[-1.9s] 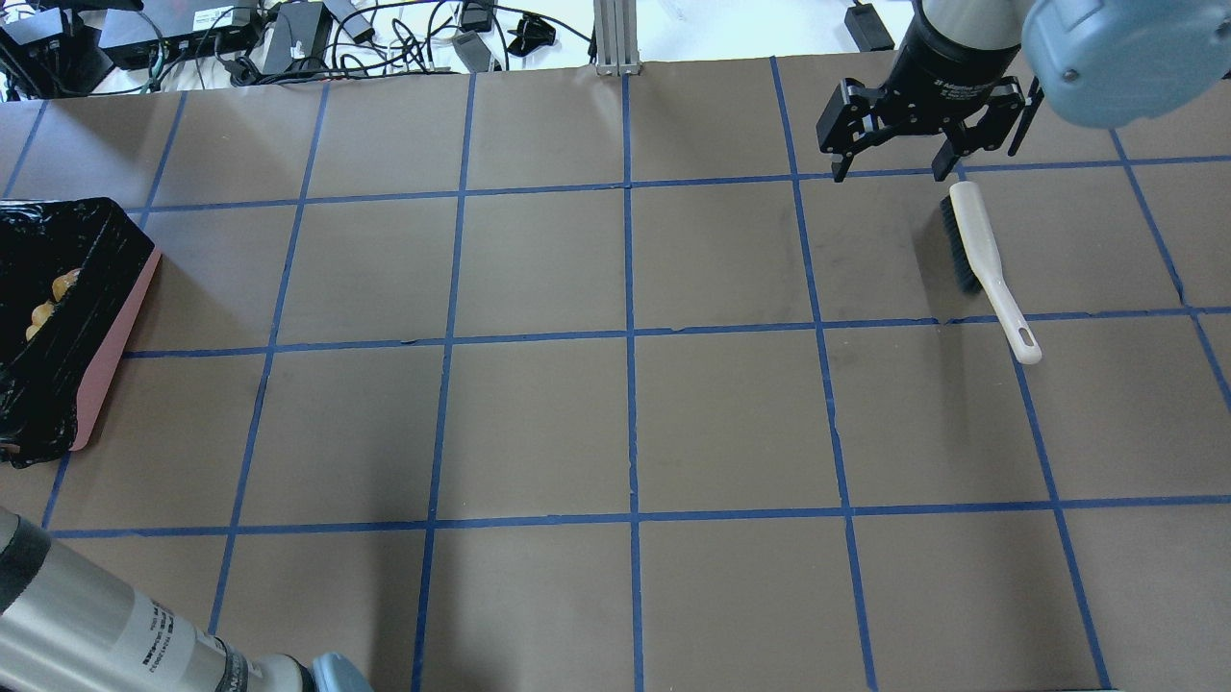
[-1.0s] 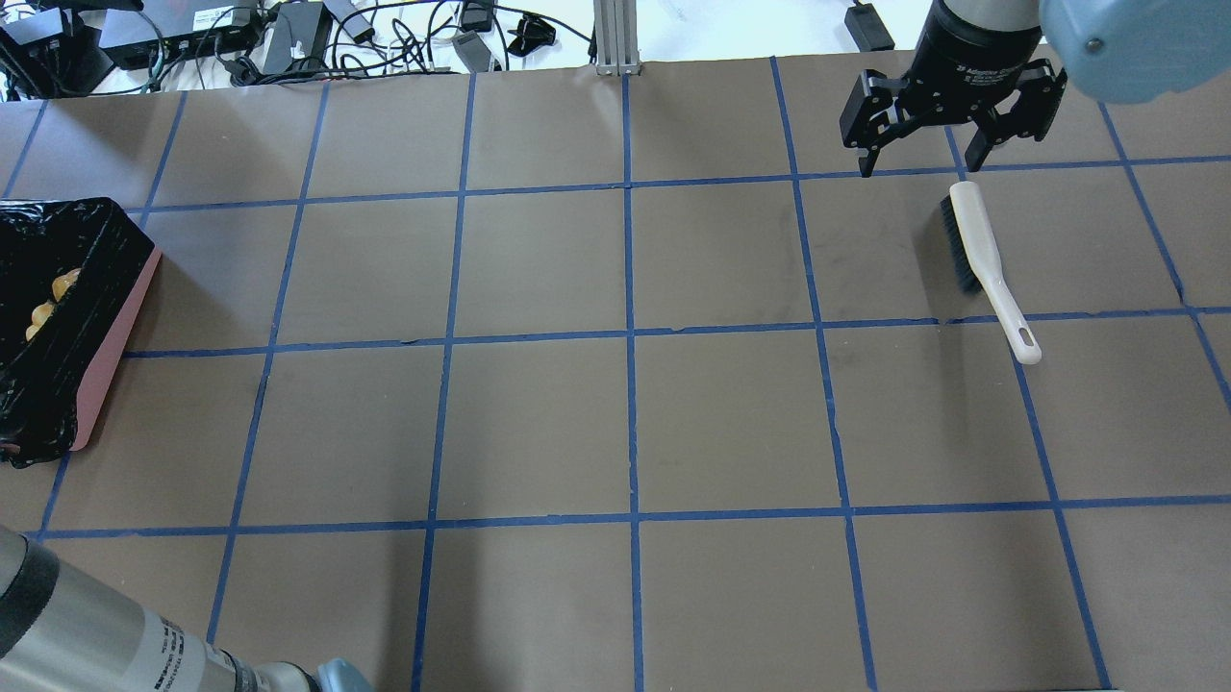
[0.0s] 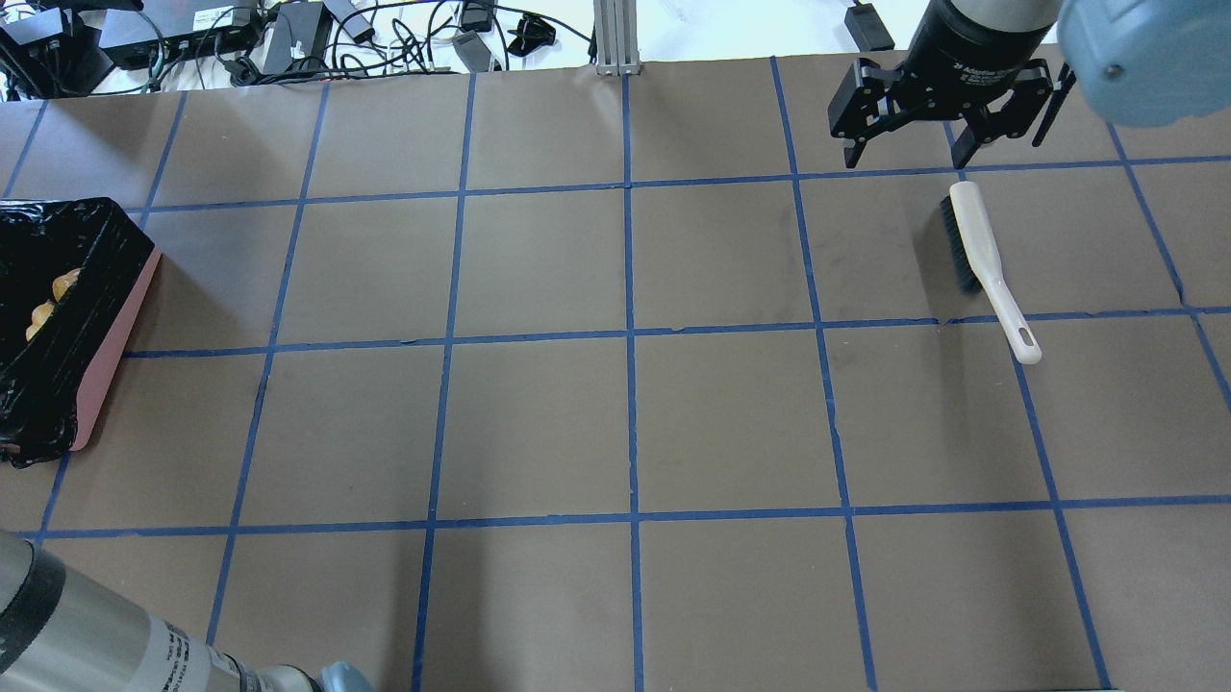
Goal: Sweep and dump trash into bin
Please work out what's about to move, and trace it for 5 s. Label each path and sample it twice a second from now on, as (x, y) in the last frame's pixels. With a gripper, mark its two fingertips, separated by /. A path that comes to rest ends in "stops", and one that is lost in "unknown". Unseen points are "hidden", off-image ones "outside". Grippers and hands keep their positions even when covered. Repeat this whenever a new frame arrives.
beige dustpan: hidden (0, 242) hidden hidden (20, 198) (77, 207) (198, 219) (292, 243) (341, 243) (367, 237) (376, 239)
robot's left gripper: outside outside outside outside outside outside (47, 172)/(63, 151) (156, 221)/(169, 202) (229, 242)/(237, 224) (248, 240)/(254, 222) (261, 239)/(268, 221)
robot's right gripper: (852, 161)/(950, 163) (851, 184)/(949, 186) (850, 186)/(947, 187) (849, 186)/(946, 188) (849, 167)/(945, 168) (847, 160)/(943, 162) stops

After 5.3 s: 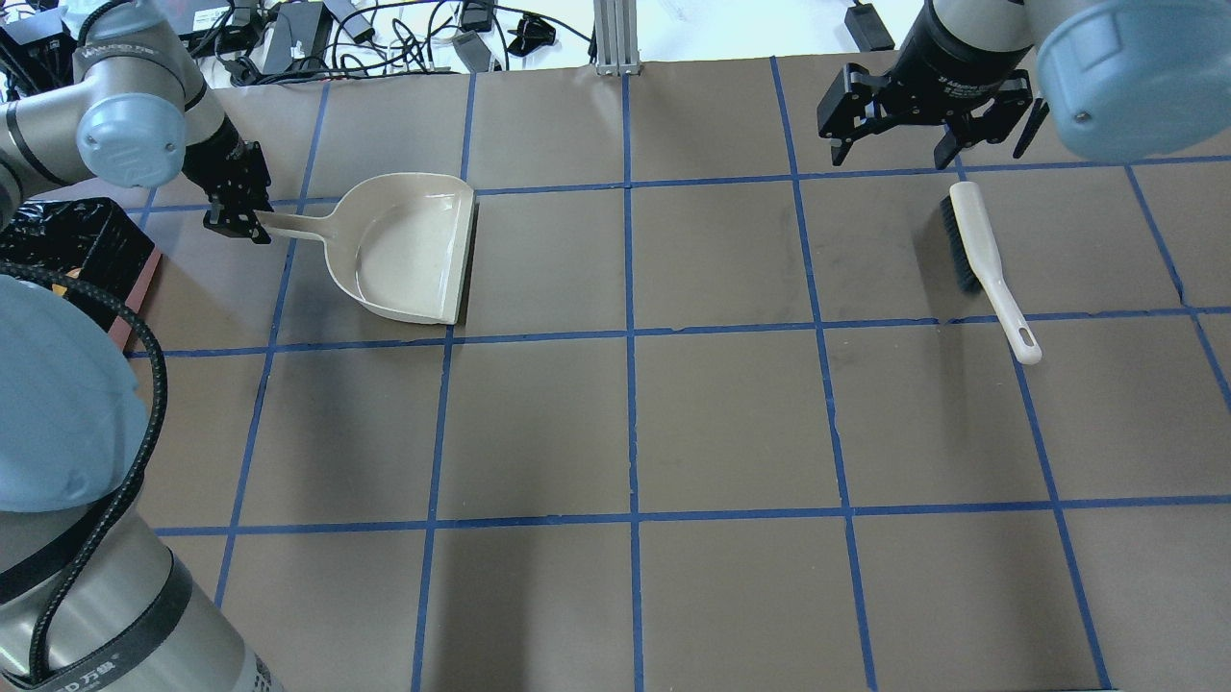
robot's left gripper: (264, 244)/(271, 226) (267, 252)/(273, 234) (266, 254)/(273, 236) (268, 258)/(275, 238) (263, 260)/(274, 228) (250, 245)/(263, 205) (224, 214)/(238, 154) (207, 180)/(229, 117) (205, 134)/(260, 80) (256, 119)/(335, 86) (315, 180)/(405, 166)
robot's right gripper: (838, 157)/(933, 161) (838, 162)/(932, 166) (840, 171)/(934, 172) (840, 188)/(933, 185) (838, 190)/(931, 188) stops

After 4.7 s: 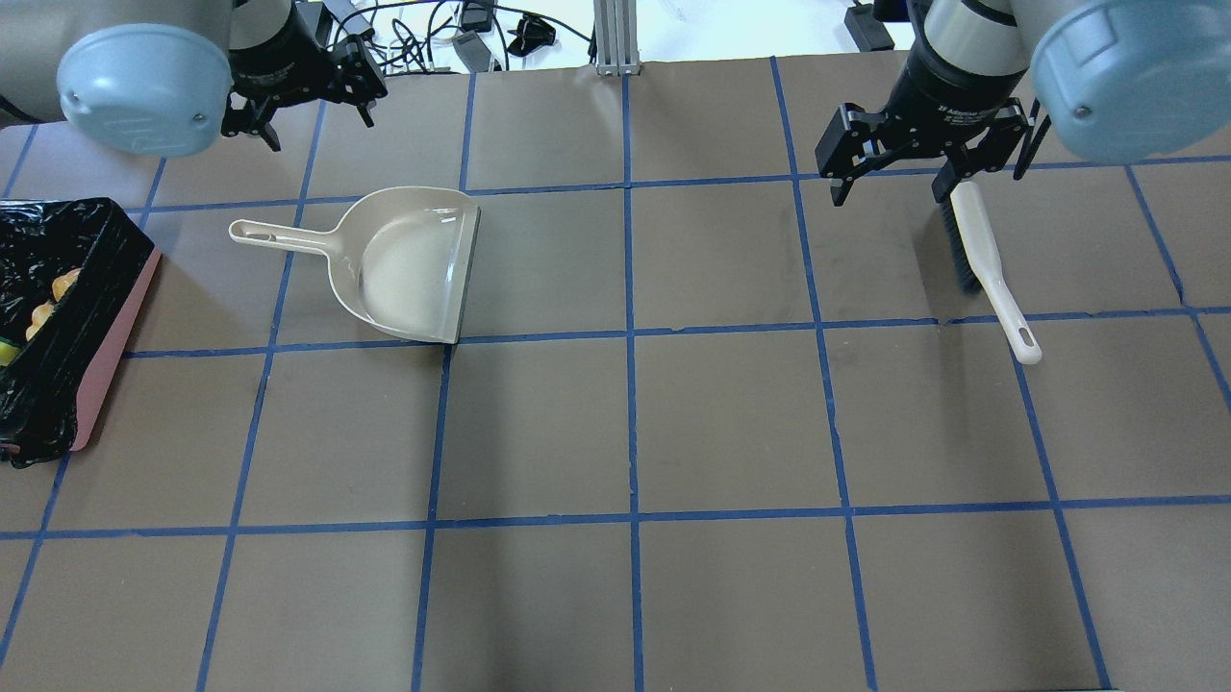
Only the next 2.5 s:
robot's left gripper: (281, 144)/(366, 121) (330, 197)/(423, 189) (360, 234)/(457, 228) (383, 265)/(477, 261) (382, 274)/(477, 271) (385, 277)/(479, 273)

